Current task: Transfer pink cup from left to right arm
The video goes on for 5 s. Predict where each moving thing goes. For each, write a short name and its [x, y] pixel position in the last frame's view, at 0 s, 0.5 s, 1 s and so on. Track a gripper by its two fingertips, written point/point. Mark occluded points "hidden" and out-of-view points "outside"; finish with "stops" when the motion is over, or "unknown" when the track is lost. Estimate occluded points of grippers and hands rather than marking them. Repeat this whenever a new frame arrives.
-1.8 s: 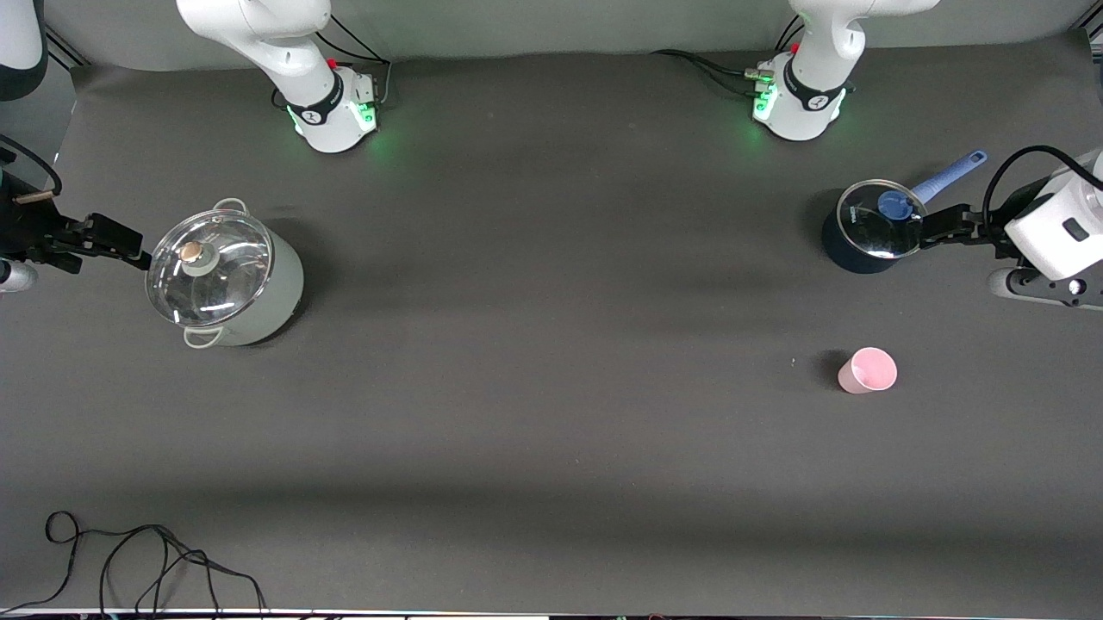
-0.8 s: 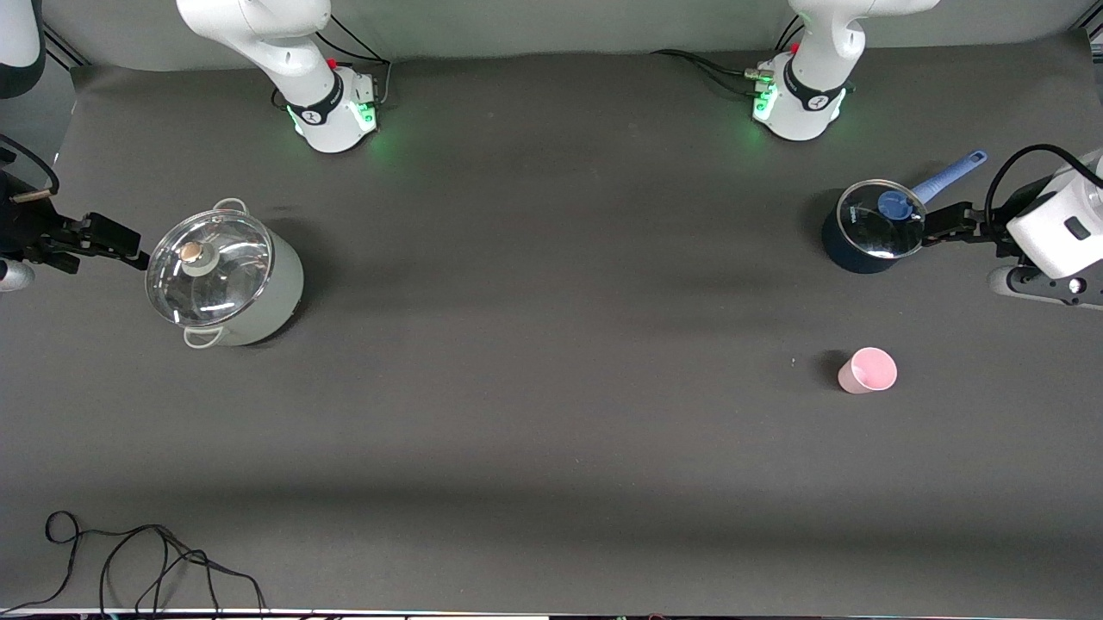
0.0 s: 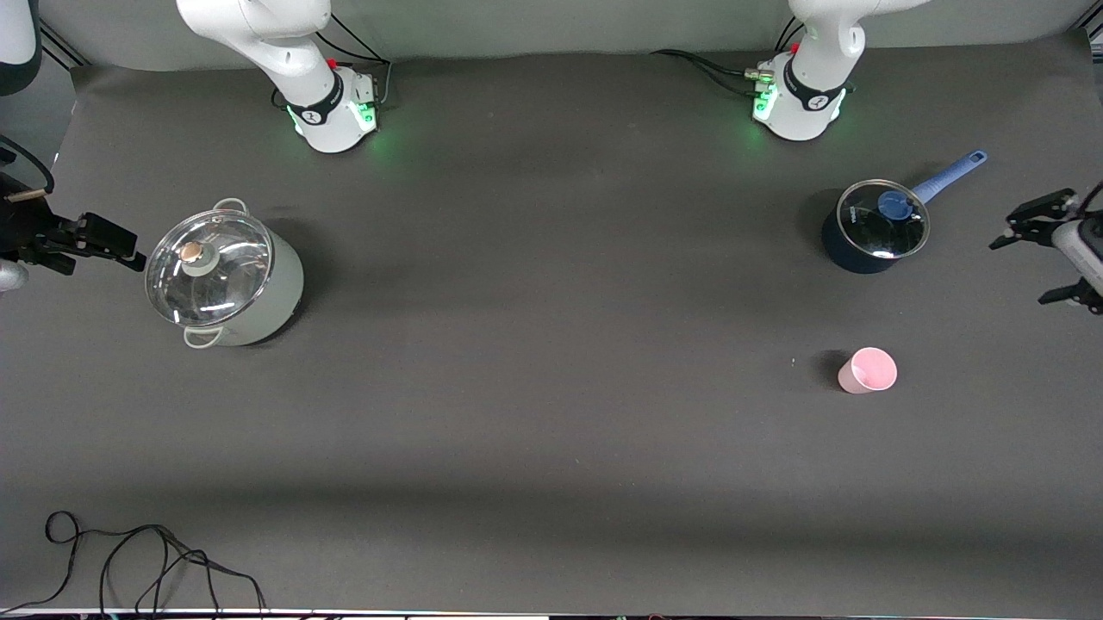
pink cup: [867, 370] [867, 370] [867, 370] [867, 370] [867, 370] [864, 372] [857, 375] [837, 382] [748, 402] [637, 418] [542, 419]
robot's left gripper: [994, 246]/[1039, 296] [1025, 274]/[1049, 334] [994, 309]/[1009, 362] [932, 332]/[946, 379] [887, 342]/[900, 387] [862, 348]/[875, 392] [844, 355]/[856, 399] [818, 368]/[826, 402] [735, 386]/[741, 422] [607, 413]/[614, 452] [517, 406]/[525, 447]
robot's right gripper: [75, 268]/[140, 265] [71, 276]/[137, 273] [72, 273]/[137, 270] [71, 272]/[137, 269] [72, 272]/[137, 269] [72, 272]/[138, 269] [72, 272]/[137, 270] [69, 259]/[123, 281] [64, 249]/[101, 289] [65, 250]/[102, 290] [75, 251]/[112, 290]

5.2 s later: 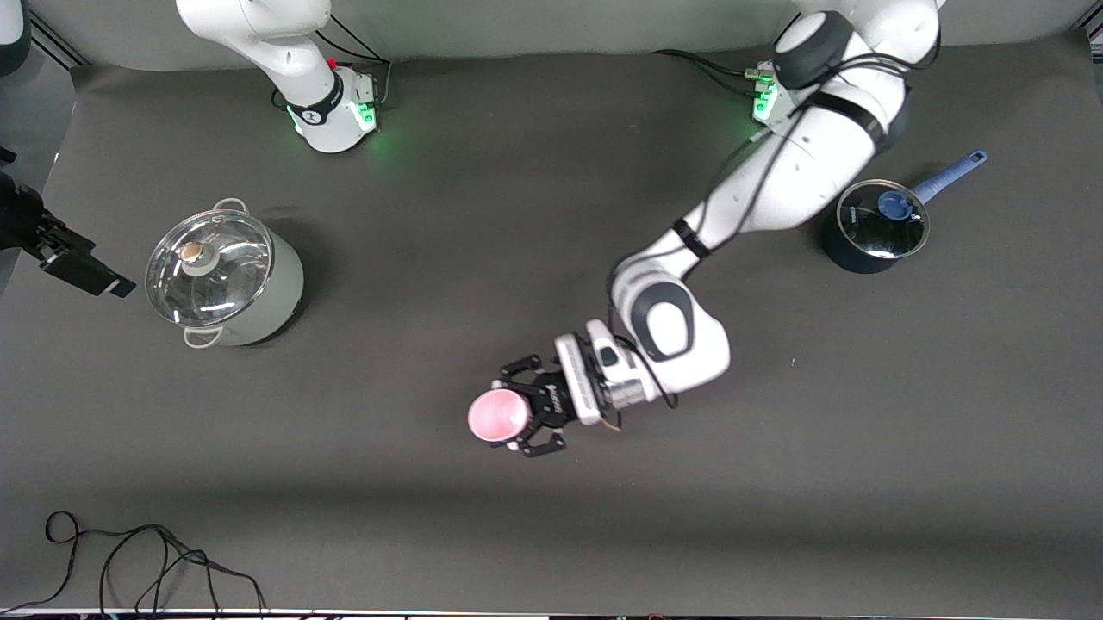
pink cup: [500, 415] [434, 371] [413, 352] [404, 341] [402, 338] [402, 338] [402, 338] [402, 338] [402, 338] [402, 338] [396, 352]
robot's left gripper: [476, 402]/[487, 444] [409, 361]/[422, 401] [382, 331]/[395, 370] [381, 332]/[395, 371] [381, 332]/[395, 371] [381, 332]/[395, 371] [381, 332]/[395, 371] [381, 332]/[395, 372] [381, 332]/[395, 372] [381, 333]/[395, 372] [389, 334]/[408, 386]
robot's right gripper: [93, 252]/[130, 290] [163, 249]/[201, 284] [242, 246]/[280, 285] [278, 240]/[322, 281] [328, 281]/[370, 321] [347, 308]/[384, 348] [360, 303]/[398, 343] [378, 308]/[402, 333] [391, 320]/[393, 322] [391, 321]/[392, 322] [386, 329]/[388, 331]

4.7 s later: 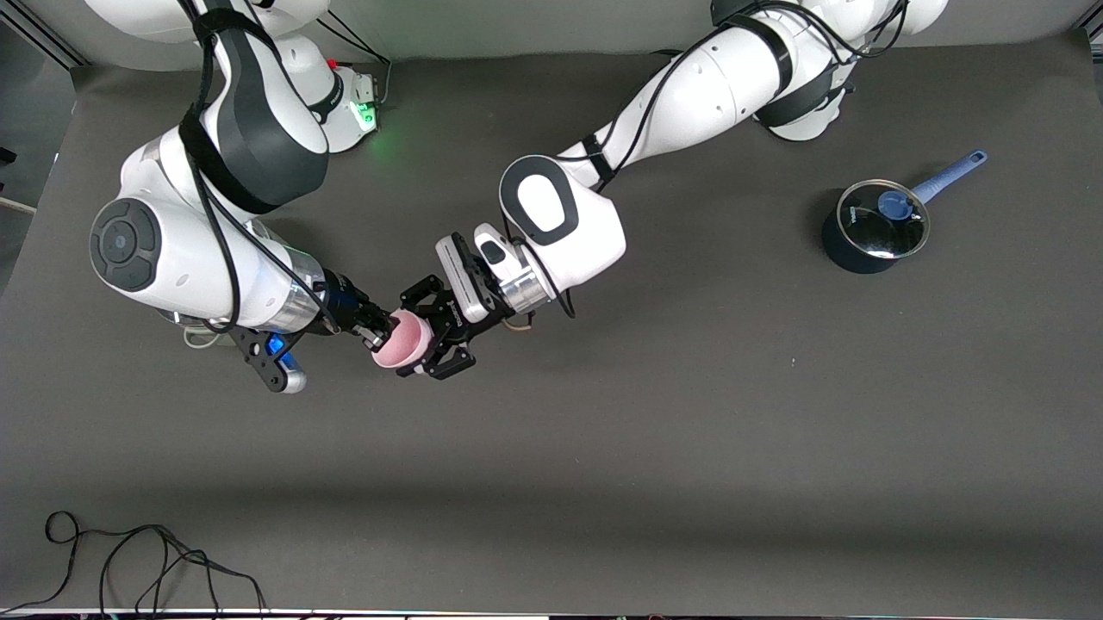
pink cup: [402, 339] [381, 362] [263, 380] [145, 399] [103, 387] [162, 407] [213, 431] [226, 433] stops
robot's left gripper: [382, 335]/[396, 374] [396, 345]/[415, 397] [443, 379]/[458, 431] [515, 384]/[514, 439] [628, 325]/[614, 386] [699, 258]/[696, 324] [753, 233]/[795, 287] [826, 283]/[896, 302] [919, 292]/[991, 296] [972, 272]/[1043, 270] [958, 245]/[1030, 245]
robot's right gripper: [392, 322]/[393, 324] [362, 346]/[364, 348] [260, 381]/[262, 382] [119, 396]/[121, 396] [44, 373]/[47, 373] [135, 411]/[137, 410] [194, 435]/[196, 435] [201, 436]/[203, 436] [191, 439]/[212, 436] [151, 423]/[200, 415] [64, 366]/[121, 355]

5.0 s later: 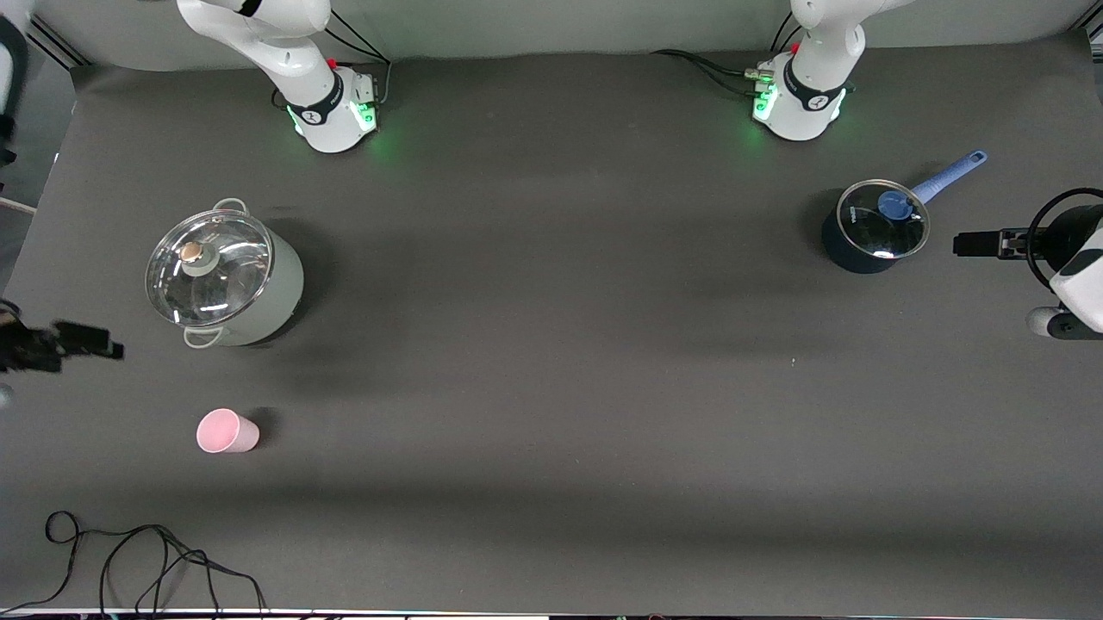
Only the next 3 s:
robot's left gripper: [958, 245]/[1030, 245] [954, 246]/[1025, 246] [931, 242]/[1005, 240] [917, 244]/[988, 247] [910, 255]/[980, 259] stops
robot's right gripper: [60, 362]/[118, 350] [73, 319]/[135, 306] [77, 303]/[137, 295] [72, 303]/[135, 299] [67, 303]/[130, 299] [72, 295]/[134, 291] [69, 288]/[132, 284]

